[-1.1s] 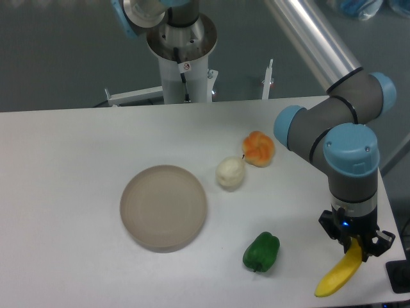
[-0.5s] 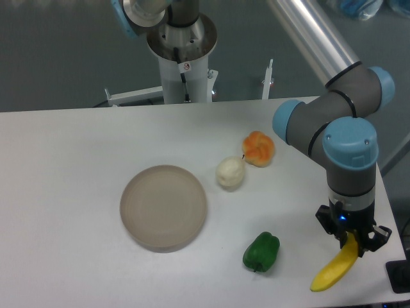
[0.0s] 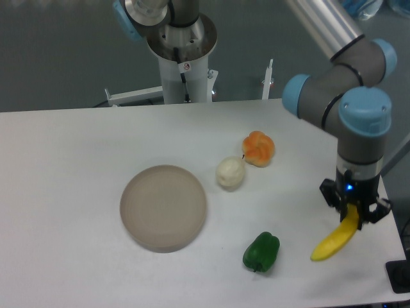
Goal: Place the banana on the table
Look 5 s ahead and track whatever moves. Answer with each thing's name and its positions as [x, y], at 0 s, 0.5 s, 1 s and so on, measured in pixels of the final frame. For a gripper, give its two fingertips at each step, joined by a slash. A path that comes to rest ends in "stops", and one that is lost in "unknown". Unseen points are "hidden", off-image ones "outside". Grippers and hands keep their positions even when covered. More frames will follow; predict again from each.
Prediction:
yellow banana: [343, 228] [338, 202] [325, 193] [315, 193] [310, 194] [308, 195] stops
gripper: [356, 223]/[347, 219] [350, 193]/[341, 189] [336, 191]/[328, 187] [322, 189]/[314, 186] [319, 191]/[311, 188] [317, 192]/[308, 189] [317, 192]/[308, 189] [316, 192]/[307, 189] [317, 193]/[306, 189] [334, 195]/[304, 184] [345, 212]/[309, 198]

